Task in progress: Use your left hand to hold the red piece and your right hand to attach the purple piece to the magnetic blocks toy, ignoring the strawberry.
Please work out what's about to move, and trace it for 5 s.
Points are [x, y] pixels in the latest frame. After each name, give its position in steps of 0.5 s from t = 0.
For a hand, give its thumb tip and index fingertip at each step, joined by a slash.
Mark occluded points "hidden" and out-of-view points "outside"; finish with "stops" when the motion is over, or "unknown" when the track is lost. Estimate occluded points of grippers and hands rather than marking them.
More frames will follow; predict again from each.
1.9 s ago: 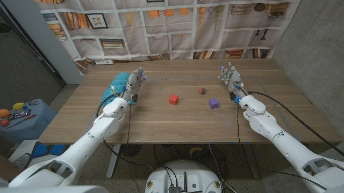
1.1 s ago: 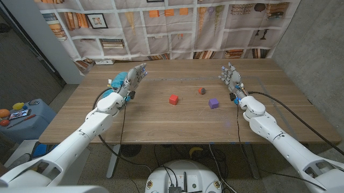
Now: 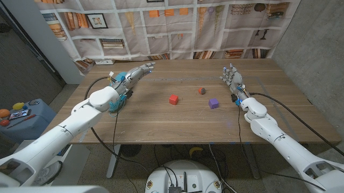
left robot hand: [152, 71]/[155, 63] [158, 73]/[160, 67] [163, 80]/[164, 73] [166, 84]/[168, 77] [167, 88]/[171, 79] [167, 91]/[172, 81] [168, 94]/[174, 83] [169, 96]/[175, 86] [168, 99]/[176, 88] [169, 102]/[176, 91] [169, 103]/[177, 93]

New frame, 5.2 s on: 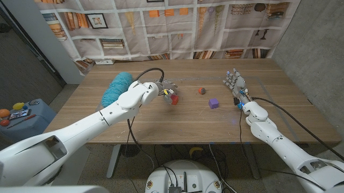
red magnetic cube: [174, 100] [174, 100] [174, 100] [173, 99] [173, 97] [172, 95] [172, 92] [171, 89] [171, 88] stops
left robot hand: [170, 103]/[177, 93] [171, 103]/[177, 94] [171, 103]/[176, 95] [171, 102]/[175, 95] [170, 100]/[174, 93] [170, 97]/[173, 90] [170, 95]/[172, 87] [170, 92]/[172, 84] [169, 90]/[171, 83] stops
right robot hand: [224, 81]/[228, 72] [224, 81]/[228, 72] [223, 81]/[228, 72] [223, 80]/[227, 71] [223, 80]/[226, 71] [223, 80]/[224, 70] [223, 80]/[222, 70] [223, 80]/[220, 72] [219, 80]/[218, 74] [218, 85]/[217, 77] [218, 91]/[216, 79]

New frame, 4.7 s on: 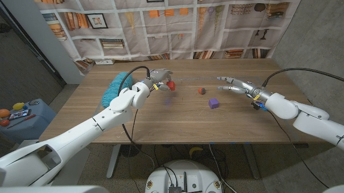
right robot hand: [218, 88]/[217, 78] [218, 93]/[216, 80] [219, 95]/[213, 82] [219, 99]/[213, 85] [218, 102]/[213, 88] [218, 106]/[213, 91] [217, 107]/[212, 94] [216, 107]/[211, 96] stops

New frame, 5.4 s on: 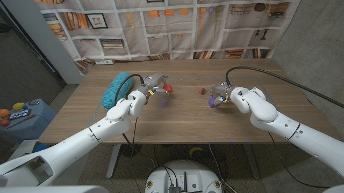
red magnetic cube: [168, 89] [168, 88] [168, 87] [169, 85] [169, 82] [170, 80] [170, 78] [171, 76] [173, 75] [176, 74] [180, 73]
purple magnetic cube: [213, 102] [213, 102] [213, 100] [212, 97] [210, 94] [209, 91] [208, 88] [207, 86] [206, 82] [204, 79] [202, 77]
left robot hand: [166, 92]/[166, 84] [166, 91]/[166, 83] [166, 89]/[166, 82] [167, 87]/[166, 80] [168, 85]/[166, 78] [169, 83]/[166, 77] [171, 81]/[166, 75] [173, 79]/[167, 73] [175, 78]/[169, 73] [178, 77]/[171, 72] [181, 75]/[175, 71]
right robot hand: [214, 105]/[212, 96] [214, 103]/[212, 95] [214, 100]/[212, 93] [213, 98]/[212, 90] [212, 94]/[211, 88] [212, 91]/[211, 85] [211, 88]/[211, 83] [209, 87]/[210, 81] [208, 83]/[209, 78] [206, 79]/[208, 76] [205, 77]/[207, 73]

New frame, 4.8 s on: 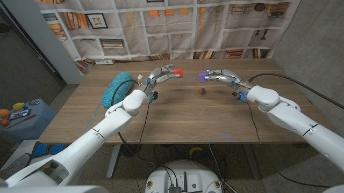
red magnetic cube: [178, 73] [181, 73] [184, 72] [185, 72] [187, 72] stops
purple magnetic cube: [203, 78] [202, 76] [200, 74] [199, 73] [198, 72] stops
left robot hand: [180, 76]/[174, 71] [182, 75]/[177, 70] [184, 74]/[179, 70] [186, 74]/[181, 70] [187, 74]/[182, 70] stops
right robot hand: [205, 78]/[207, 74] [204, 76]/[206, 72] [203, 74]/[204, 71] [201, 73]/[203, 69] [200, 72]/[202, 68] stops

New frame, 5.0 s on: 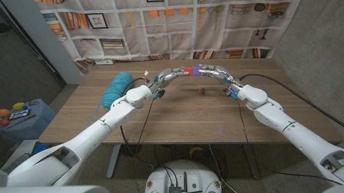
red magnetic cube: [188, 72] [188, 72] [188, 73] [189, 73] [190, 73] [193, 74] [196, 76] [199, 79] [202, 83] [205, 86] [208, 89]
purple magnetic cube: [197, 71] [197, 71] [197, 71] [197, 71] [198, 71] [201, 72] [204, 74] [206, 76] [209, 78] [211, 80] [213, 82]
left robot hand: [189, 73]/[184, 70] [189, 73]/[184, 70] [188, 73]/[184, 70] [187, 73]/[183, 70] [186, 72]/[184, 70] [181, 71]/[181, 68] [176, 69]/[177, 67] [170, 69]/[172, 65] [163, 69]/[166, 64] [158, 70]/[162, 63] [155, 72]/[159, 63]
right robot hand: [199, 71]/[201, 68] [199, 71]/[201, 68] [199, 71]/[201, 68] [199, 71]/[202, 68] [200, 71]/[203, 68] [203, 72]/[205, 68] [206, 72]/[208, 69] [208, 74]/[210, 70] [211, 76]/[212, 72] [213, 79]/[214, 74] [213, 82]/[215, 76]

